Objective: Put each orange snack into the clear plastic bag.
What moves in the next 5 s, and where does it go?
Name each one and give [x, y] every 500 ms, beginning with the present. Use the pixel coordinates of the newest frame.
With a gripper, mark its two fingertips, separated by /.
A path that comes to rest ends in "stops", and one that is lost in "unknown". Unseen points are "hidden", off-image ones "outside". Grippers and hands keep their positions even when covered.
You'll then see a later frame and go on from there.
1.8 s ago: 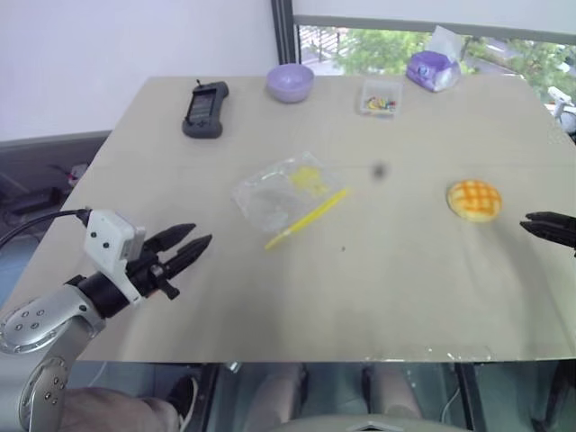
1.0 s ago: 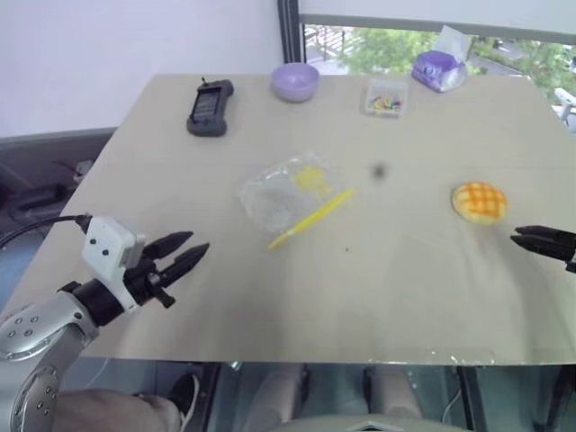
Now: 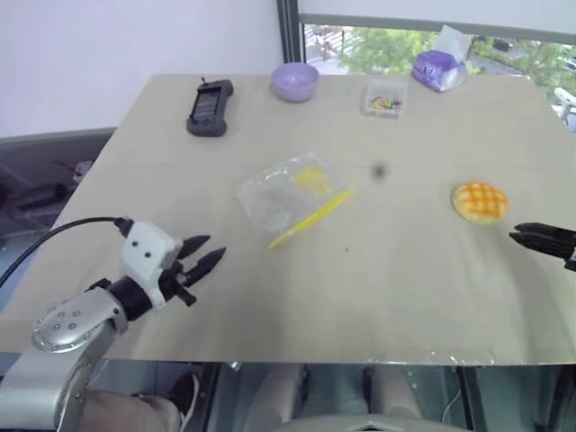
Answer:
clear plastic bag with yellow zipper: [294, 197] [294, 197] [294, 197] [294, 196] [301, 194] [313, 190] [320, 187] [328, 185] [331, 181] [333, 175] [333, 172]
round orange bun: [480, 203] [482, 203] [481, 202] [481, 202] [484, 204] [489, 206] [490, 207] [491, 207] [482, 203] [482, 203] [478, 200]
left gripper: [211, 237]/[226, 247] [236, 235]/[248, 248] [240, 209]/[255, 234] [245, 186]/[262, 223] [254, 184]/[267, 222] [269, 180]/[277, 217] [281, 188]/[285, 209] [293, 195]/[293, 201] [313, 188]/[314, 192] [323, 168]/[324, 172] [327, 161]/[328, 164]
right gripper: [514, 227]/[508, 234] [499, 219]/[496, 227] [502, 213]/[499, 223] [505, 208]/[502, 219] [509, 207]/[506, 218] [512, 206]/[508, 217] [512, 204]/[508, 215] [511, 203]/[508, 213] [473, 196]/[468, 206] [427, 190]/[418, 209] [397, 166]/[379, 196]

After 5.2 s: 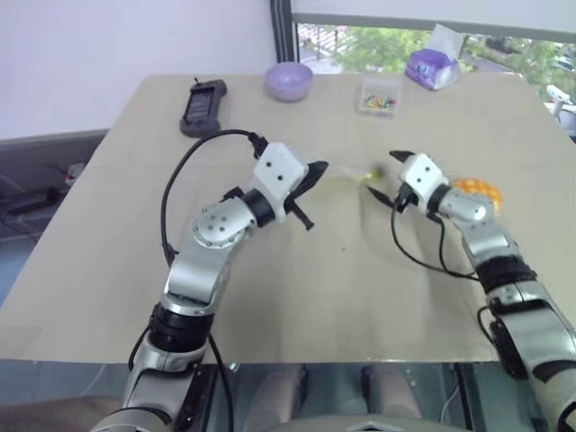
clear plastic bag with yellow zipper: [331, 172] [333, 170] [333, 167] [354, 174] [362, 170] [353, 173] [347, 172] [348, 172] [348, 175] [348, 179] [340, 184]
left gripper: [327, 162]/[328, 165] [322, 165]/[323, 168] [319, 168]/[320, 171] [306, 157]/[326, 182] [316, 175]/[338, 204] [318, 170]/[340, 197] [315, 171]/[337, 195] [323, 179]/[333, 190] [325, 188]/[329, 193] [322, 197]/[325, 202] [323, 203]/[326, 207]
right gripper: [389, 152]/[366, 186] [371, 156]/[365, 177] [369, 157]/[371, 168] [384, 160]/[386, 166] [383, 158]/[385, 164] [370, 161]/[372, 167] [362, 163]/[364, 168] [360, 165]/[362, 170] [371, 169]/[366, 182] [400, 174]/[380, 201] [365, 187]/[363, 190]

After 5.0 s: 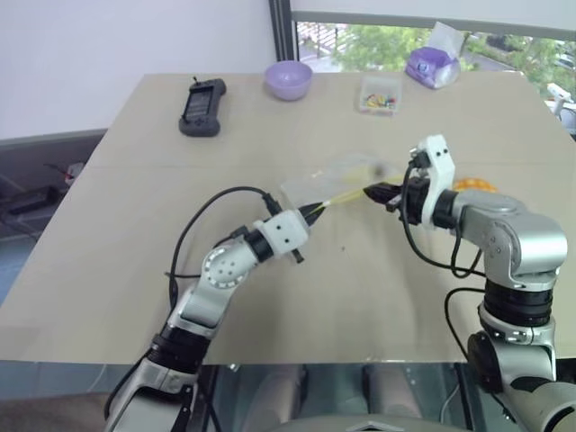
round orange bun: [473, 198] [473, 198] [473, 198] [475, 199] [476, 199] [475, 199] [474, 200] [476, 201] [445, 197] [400, 194] [390, 189]
left gripper: [323, 203]/[326, 207] [326, 203]/[328, 208] [334, 203]/[337, 207] [330, 197]/[333, 202] [327, 192]/[330, 196] [324, 187]/[327, 192] [323, 187]/[325, 192] [321, 188]/[324, 192] [321, 189]/[323, 193] [328, 190]/[331, 194] [341, 194]/[344, 199]
right gripper: [365, 187]/[363, 190] [353, 195]/[350, 198] [357, 190]/[354, 198] [400, 186]/[396, 193] [443, 183]/[439, 187] [487, 183]/[471, 188] [474, 192]/[456, 196] [473, 191]/[459, 206] [445, 191]/[439, 202] [404, 186]/[400, 201] [392, 181]/[388, 194]

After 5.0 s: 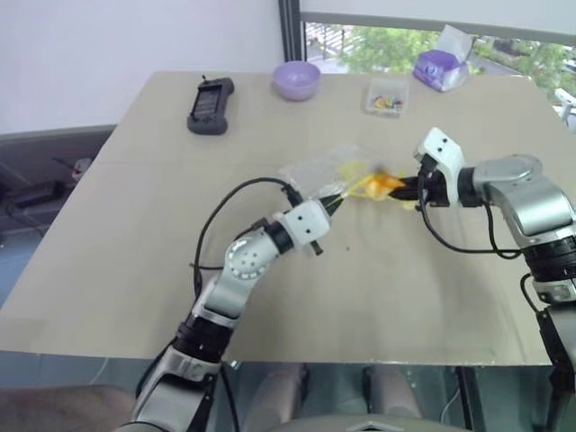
clear plastic bag with yellow zipper: [342, 175] [364, 182] [366, 185] [373, 189] [378, 193] [379, 193] [382, 191] [385, 184] [396, 131] [393, 191] [398, 203]
round orange bun: [390, 189] [380, 183] [371, 184] [378, 190] [385, 198] [383, 199] [384, 196] [384, 188] [388, 138] [386, 193] [392, 202]
left gripper: [341, 194]/[344, 199] [357, 203]/[360, 208] [367, 199]/[370, 205] [369, 196]/[371, 202] [368, 195]/[370, 201] [367, 195]/[369, 201] [364, 189]/[366, 195] [359, 174]/[362, 180] [352, 101]/[356, 107] [352, 176]/[355, 181] [360, 197]/[363, 202]
right gripper: [392, 181]/[388, 194] [383, 176]/[382, 185] [368, 175]/[365, 187] [384, 177]/[381, 193] [423, 189]/[416, 207] [445, 194]/[440, 214] [434, 183]/[431, 201] [435, 176]/[433, 184] [457, 102]/[454, 110] [448, 188]/[444, 198] [448, 202]/[442, 228]

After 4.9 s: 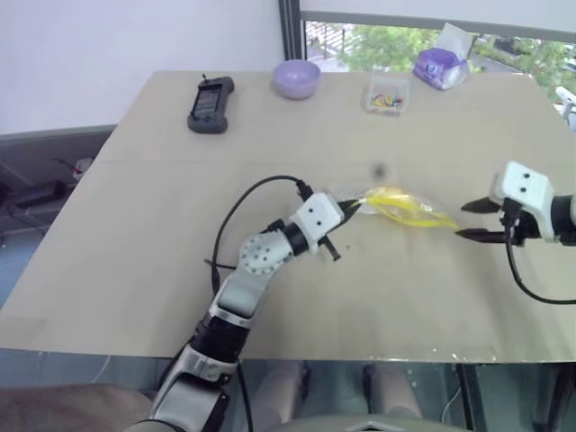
left gripper: [358, 199]/[361, 204] [366, 187]/[369, 193] [369, 189]/[371, 195] [365, 188]/[367, 194] [364, 188]/[367, 194] [367, 191]/[370, 196] stops
right gripper: [461, 208]/[455, 232] [399, 177]/[391, 212] [380, 172]/[374, 208] [366, 185]/[364, 199] [368, 182]/[366, 193] [368, 175]/[368, 199] [366, 179]/[367, 200] [369, 186]/[370, 195] [372, 184]/[373, 199] [369, 184]/[372, 202] [368, 184]/[370, 197]

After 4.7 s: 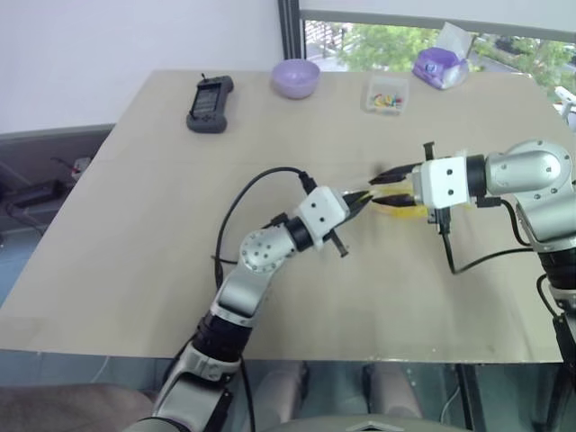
round orange bun: [399, 199] [396, 196] [394, 195] [395, 195] [396, 200] [396, 205] [399, 209] stops
left gripper: [370, 191]/[373, 196] [368, 191]/[371, 196] [367, 191]/[369, 196] [369, 193]/[372, 198] [370, 196]/[372, 202] [371, 201]/[372, 206] stops
right gripper: [368, 182]/[371, 200] [368, 185]/[369, 195] [367, 186]/[369, 193] [368, 179]/[371, 201] [371, 182]/[374, 204] [374, 187]/[378, 209] [380, 195]/[384, 217] [383, 192]/[383, 212] [379, 195]/[379, 210] [377, 200]/[377, 206] [384, 203]/[383, 209]

